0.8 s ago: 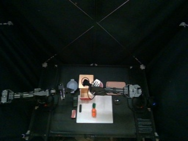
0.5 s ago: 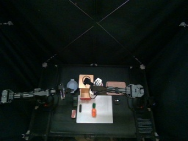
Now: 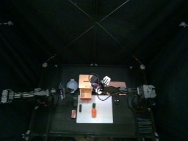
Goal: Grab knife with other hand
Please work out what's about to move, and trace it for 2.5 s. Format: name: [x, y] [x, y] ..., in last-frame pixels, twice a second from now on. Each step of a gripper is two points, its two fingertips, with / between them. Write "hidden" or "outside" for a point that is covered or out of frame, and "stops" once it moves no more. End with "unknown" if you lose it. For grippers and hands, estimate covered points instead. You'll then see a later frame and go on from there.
red plastic knife: [97, 88] [98, 92] [99, 96] [95, 100] stops
robot's left gripper: [74, 90]/[74, 90] [75, 89]/[75, 89] [82, 93]/[82, 99] [90, 96]/[90, 103] [91, 99]/[90, 105] [90, 101]/[90, 104]
robot's right gripper: [101, 83]/[102, 82] [106, 89]/[106, 88] [105, 95]/[106, 95] [103, 98]/[103, 98] stops

